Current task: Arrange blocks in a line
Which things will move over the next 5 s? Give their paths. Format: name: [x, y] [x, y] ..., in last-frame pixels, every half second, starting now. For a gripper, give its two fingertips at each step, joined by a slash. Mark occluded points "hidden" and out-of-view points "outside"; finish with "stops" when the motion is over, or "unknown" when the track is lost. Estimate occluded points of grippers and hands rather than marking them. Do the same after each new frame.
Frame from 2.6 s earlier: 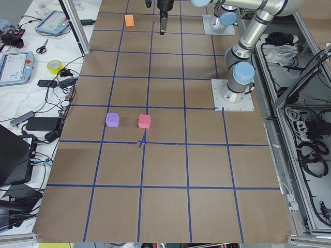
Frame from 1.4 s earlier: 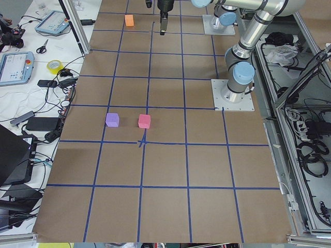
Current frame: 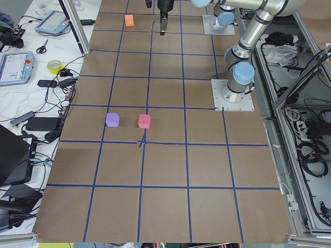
orange block: [129, 20] [129, 20] [129, 20] [129, 20] [129, 20] [129, 20] [129, 20] [127, 18] [125, 17] [125, 27] [127, 36]
robot's right gripper: outside outside [138, 7]/[139, 0] [134, 13]/[135, 7] [132, 18]/[131, 11] [130, 21]/[130, 14] [130, 24]/[129, 18] [130, 24]/[129, 20] [125, 20]/[125, 16] [124, 30]/[125, 26] [127, 41]/[128, 37]

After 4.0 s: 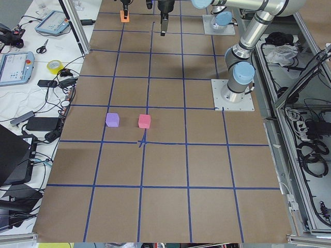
orange block: [125, 17] [125, 26] [126, 36] [129, 41] [131, 47] [133, 52] stops
robot's left gripper: [162, 36]/[162, 25] [162, 36]/[162, 25] [162, 36]/[162, 25] [162, 36]/[162, 25] [162, 36]/[162, 25] [162, 39]/[162, 28] [161, 39]/[161, 28] [159, 39]/[159, 28] [145, 42]/[146, 31] [137, 45]/[139, 36] [133, 48]/[135, 39]
robot's right gripper: [125, 20]/[125, 16] [124, 30]/[125, 26] [127, 40]/[128, 36] [130, 51]/[132, 47] [132, 54]/[134, 50] [132, 55]/[135, 49] [132, 44]/[135, 38] [137, 22]/[137, 15] [140, 9]/[139, 1] [140, 4]/outside [140, 3]/outside

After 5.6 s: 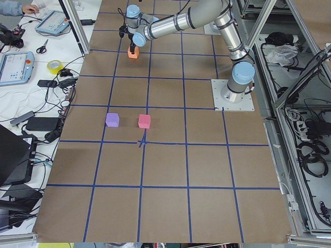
orange block: [133, 52] [128, 58] [122, 63] [118, 72] [118, 88] [121, 100] [124, 112] [126, 117] [127, 119] [129, 120] [130, 120]
robot's left gripper: [133, 54]/[135, 45] [133, 56]/[135, 50] [125, 62]/[127, 57] [119, 78]/[120, 72] [120, 95]/[121, 88] [123, 111]/[124, 103] [127, 120]/[128, 112] [127, 122]/[128, 114] [129, 124]/[130, 116] [131, 125]/[131, 117] [131, 126]/[132, 114]

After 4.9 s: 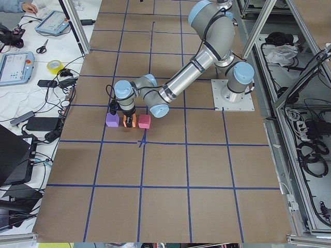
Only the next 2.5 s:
robot's left gripper: [131, 126]/[132, 115] [134, 117]/[136, 104] [135, 79]/[140, 68] [143, 50]/[148, 41] [150, 40]/[153, 31] [151, 40]/[154, 30]
robot's right gripper: [141, 3]/outside [141, 3]/outside outside outside outside outside

